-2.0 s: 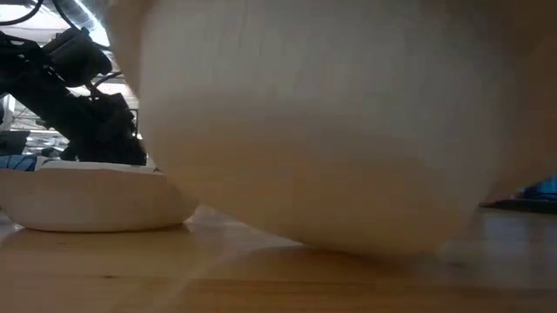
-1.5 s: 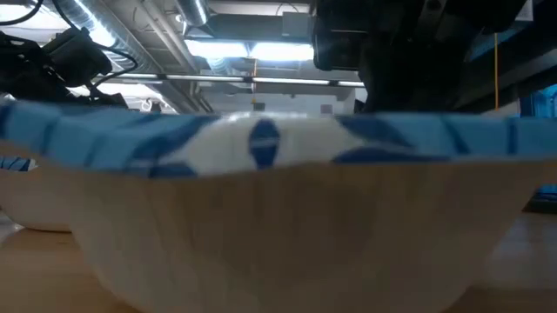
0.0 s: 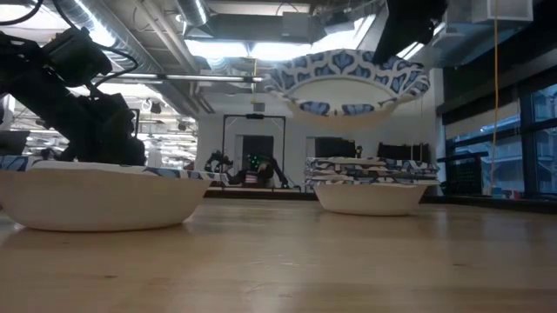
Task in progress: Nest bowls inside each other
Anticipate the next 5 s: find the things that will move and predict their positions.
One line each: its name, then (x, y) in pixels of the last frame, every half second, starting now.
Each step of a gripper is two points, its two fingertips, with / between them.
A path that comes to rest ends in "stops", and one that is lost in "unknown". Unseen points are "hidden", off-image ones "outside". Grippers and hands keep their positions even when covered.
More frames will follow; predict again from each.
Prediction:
blue-patterned paper bowl: (346, 90) (361, 104) (369, 137) (378, 171) stops
robot's left gripper: (131, 174)/(140, 170) (132, 174)/(140, 170) (132, 175)/(140, 171) (132, 175)/(140, 171) (132, 175)/(140, 171) (133, 174)/(139, 172) (143, 165)/(148, 163) (152, 154)/(156, 153) (163, 137)/(170, 132) (161, 140)/(168, 135) (136, 173)/(143, 170)
robot's right gripper: (379, 60)/(379, 60) (386, 78)/(386, 79) (391, 114)/(392, 114) (408, 157)/(408, 157) (398, 153)/(400, 157) (365, 102)/(369, 109) (351, 56)/(354, 65) (360, 90)/(364, 96) (356, 87)/(359, 92) stops

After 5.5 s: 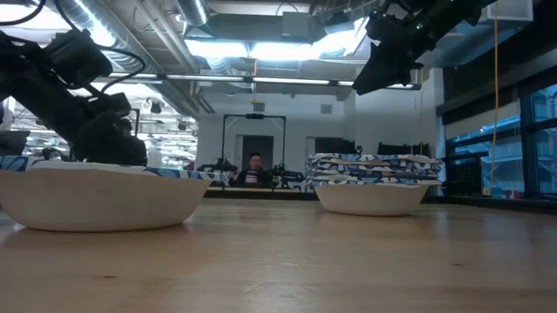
blue-patterned paper bowl: hidden hidden hidden (170, 152) (189, 113) (243, 90) (315, 92) (366, 115) (367, 137) (368, 158) (369, 167)
robot's left gripper: (132, 178)/(138, 175) (129, 183)/(134, 182) (131, 183)/(132, 182) (159, 147)/(159, 147) (180, 101)/(180, 101) (242, 79)/(242, 79) (303, 86)/(303, 86) (356, 109)/(356, 109) (345, 145)/(346, 144) (344, 145)/(350, 136) (333, 105)/(330, 92)
robot's right gripper: (356, 87)/(360, 92) (356, 87)/(360, 92) (356, 87)/(360, 92) (356, 86)/(359, 91) (384, 77)/(387, 83) (400, 65)/(402, 73) (401, 68)/(404, 77) (401, 68)/(404, 77) (401, 68)/(404, 77) (401, 68)/(404, 77) (403, 74)/(406, 82)

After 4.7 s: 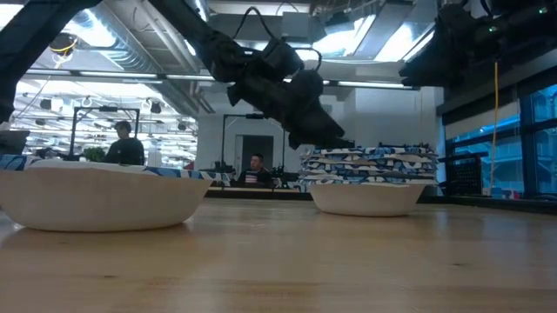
blue-patterned paper bowl: (98, 195) (98, 195) (98, 195) (98, 195) (98, 195) (98, 195) (124, 193) (218, 123) (289, 108) (334, 118) (353, 139)
robot's left gripper: (340, 142)/(343, 132) (311, 107)/(308, 94) (240, 137)/(233, 124) (175, 155)/(161, 144) (152, 174)/(138, 167) (142, 196)/(129, 190) (159, 188)/(158, 187) (223, 132)/(223, 132) (284, 95)/(284, 95) (324, 119)/(324, 119) (337, 138)/(337, 138)

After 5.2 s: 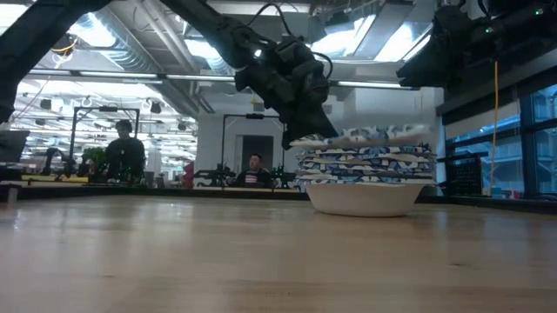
blue-patterned paper bowl: (361, 148) (363, 152) (365, 157) stops
robot's left gripper: (335, 140)/(336, 138) (331, 146)/(335, 134) (304, 128)/(306, 118) (256, 83)/(256, 73) (190, 92)/(187, 78) (169, 97)/(167, 79) (79, 123)/(70, 106) (17, 120)/outside outside outside outside

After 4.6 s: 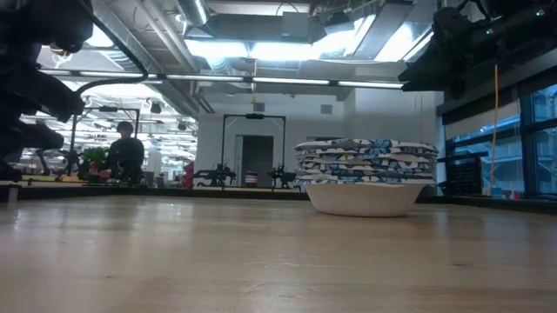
blue-patterned paper bowl: hidden (4, 183) (202, 83) (300, 80) (350, 105) (360, 140) (363, 155) stops
robot's left gripper: outside outside (207, 103)/(207, 103) (280, 100)/(280, 100) (324, 119)/(324, 119) (326, 153)/(326, 152) (328, 153)/(333, 145) (330, 151)/(337, 137) (316, 103)/(322, 93) (260, 58)/(263, 49) (206, 95)/(209, 86)
robot's right gripper: (402, 77)/(405, 87) (402, 78)/(405, 87) (403, 80)/(406, 88) (403, 80)/(406, 88) (403, 80)/(406, 88) (403, 79)/(406, 88) (403, 79)/(406, 88) (403, 79)/(406, 88) (405, 75)/(407, 84) (414, 61)/(416, 68) (413, 86)/(414, 95)

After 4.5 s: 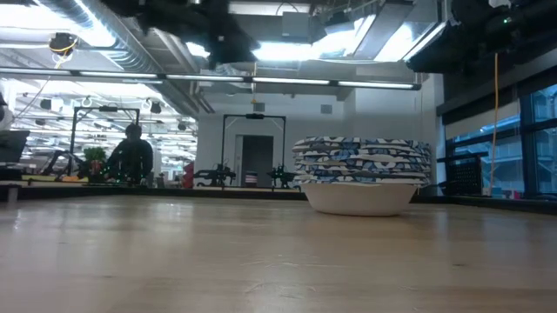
robot's left gripper: (260, 58)/(263, 49) (206, 95)/(209, 86) (172, 150)/(176, 142) (163, 166)/(168, 158) (164, 168)/(169, 160) (146, 180)/(150, 172) (106, 193)/(112, 186) (105, 194)/(111, 186) (105, 194)/(111, 186) (105, 194)/(113, 188) (130, 158)/(135, 150)
robot's right gripper: (414, 61)/(416, 68) (413, 86)/(414, 95) (419, 101)/(421, 110) (420, 101)/(421, 110) (418, 99)/(419, 108) (418, 105)/(418, 114) (426, 130)/(428, 140) (431, 141)/(434, 151) (431, 141)/(434, 152) (432, 147)/(435, 157) (430, 130)/(432, 139)

